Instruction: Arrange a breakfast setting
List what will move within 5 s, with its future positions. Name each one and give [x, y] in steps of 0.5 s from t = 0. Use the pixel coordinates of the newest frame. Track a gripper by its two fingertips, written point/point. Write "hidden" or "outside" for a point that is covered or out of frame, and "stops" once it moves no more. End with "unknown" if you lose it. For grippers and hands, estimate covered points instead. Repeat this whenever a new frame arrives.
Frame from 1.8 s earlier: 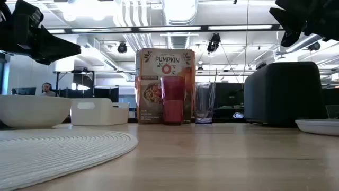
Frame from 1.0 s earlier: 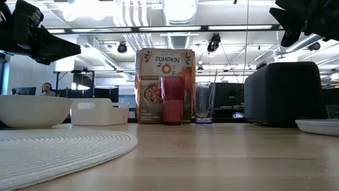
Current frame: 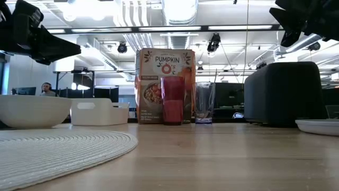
robot's left gripper: [81, 51]/[79, 49] [81, 51]/[79, 49] [81, 51]/[79, 49] [81, 51]/[79, 49] [81, 51]/[79, 49] [81, 51]/[79, 49] [81, 51]/[79, 49] [81, 51]/[79, 48] [80, 37]/[80, 34] [79, 29]/[79, 23] [79, 11]/[77, 2]

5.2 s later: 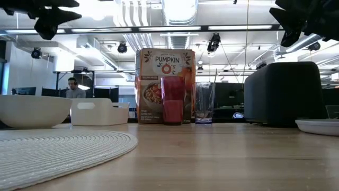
round white woven placemat: [45, 154] [45, 154] [45, 154] [45, 154] [48, 154] [62, 155] [76, 156] [99, 150] [131, 142] [166, 140] [175, 140]
robot's left gripper: [82, 17]/[80, 8] [89, 38]/[90, 32] [71, 71]/[72, 65] [30, 115]/[26, 113] outside outside [23, 154]/[25, 154] [102, 140]/[107, 138] [138, 131]/[143, 129] [163, 132]/[170, 129] [178, 122]/[184, 117]

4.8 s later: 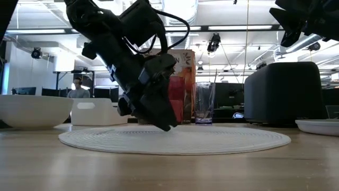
round white woven placemat: [175, 140] [175, 140] [182, 139] [189, 139] [188, 138] stops
robot's left gripper: [171, 128]/[177, 123] [178, 120]/[184, 116] [165, 129]/[173, 127] [178, 135]/[186, 136] [172, 131]/[179, 133] [174, 120]/[181, 122] [151, 77]/[155, 80] [108, 67]/[111, 71] [61, 74]/[66, 81] [45, 100]/[54, 104] [58, 88]/[64, 91]

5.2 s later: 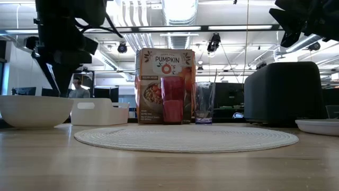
white bowl: [35, 111] [35, 111] [36, 111] [68, 101] [114, 94] [137, 94] [139, 100] [140, 105] [141, 108] stops
robot's left gripper: [56, 89]/[63, 93] [54, 107]/[62, 111] [58, 112]/[59, 112] [91, 94]/[91, 94] [138, 93]/[138, 93] [159, 98]/[159, 98] [156, 106]/[156, 106] [163, 104]/[164, 104] [159, 98]/[165, 99] [149, 53]/[152, 54] [104, 22]/[106, 22]

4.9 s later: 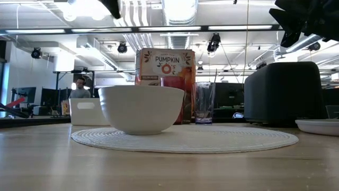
shallow beige plate: [333, 127] [333, 127] [333, 127] [333, 127] [333, 127] [333, 127] [333, 127] [333, 127] [333, 127] [330, 127] [315, 122]
robot's left gripper: [115, 19]/[117, 20] [88, 41]/[91, 39] [116, 27]/[118, 21] [121, 32]/[123, 27] [105, 38]/[105, 34] [94, 51]/[92, 46] [80, 51]/[74, 46] [76, 46]/[68, 39] [79, 43]/[70, 36] stops
robot's right gripper: [268, 13]/[264, 19] [268, 15]/[264, 21] [268, 14]/[264, 20] [261, 29]/[258, 36] [257, 60]/[260, 65] [237, 54]/[241, 58] [254, 68]/[260, 72] [309, 97]/[316, 97] [327, 115]/[334, 113] [327, 133]/[333, 130] [328, 134]/[329, 133]

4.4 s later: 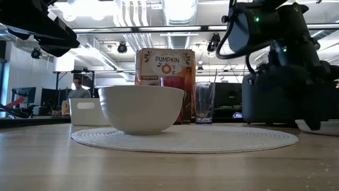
shallow beige plate: [333, 127] [318, 123] [303, 119] [288, 115] [245, 112] [233, 114] [235, 120] [236, 127] stops
robot's left gripper: [78, 44]/[70, 37] [80, 44]/[71, 37] [81, 42]/[73, 35] [84, 35]/[76, 27] [88, 29]/[80, 20] [89, 27]/[81, 19] [89, 27]/[81, 19] [93, 26]/[86, 17] [104, 28]/[105, 21] [112, 11]/[114, 3] [108, 15]/[112, 9]
robot's right gripper: [325, 130]/[331, 127] [327, 135]/[329, 133] [333, 132]/[333, 132] [279, 110]/[279, 110] [265, 109]/[265, 109] [282, 112]/[282, 112] [277, 108]/[268, 110] [251, 92]/[246, 93] [216, 80]/[214, 80] [194, 79]/[192, 77] [184, 71]/[181, 70]

